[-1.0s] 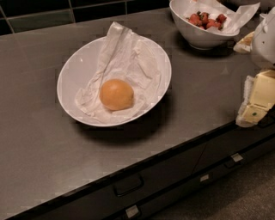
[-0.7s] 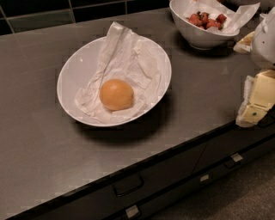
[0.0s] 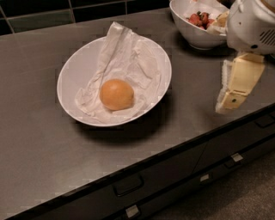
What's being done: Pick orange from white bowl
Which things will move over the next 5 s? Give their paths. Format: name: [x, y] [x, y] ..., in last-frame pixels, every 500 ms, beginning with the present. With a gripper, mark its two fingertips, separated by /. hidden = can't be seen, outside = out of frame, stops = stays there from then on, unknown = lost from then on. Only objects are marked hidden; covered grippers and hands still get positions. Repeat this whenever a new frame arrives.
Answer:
robot gripper: [221, 111]/[210, 30] [203, 108]/[185, 27] [197, 107]/[180, 28] [180, 107]/[162, 34] [170, 106]/[152, 37] [165, 106]/[147, 38] [149, 102]/[134, 50] [136, 99]/[125, 62] [131, 100]/[121, 64] [126, 102]/[116, 68] [123, 103]/[115, 70]

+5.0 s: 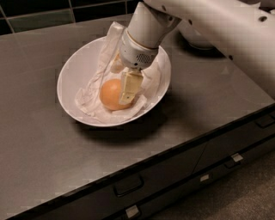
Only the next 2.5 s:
robot gripper: [123, 103]/[115, 70] [123, 106]/[115, 74] [122, 110]/[115, 78] [121, 110]/[114, 81] stops

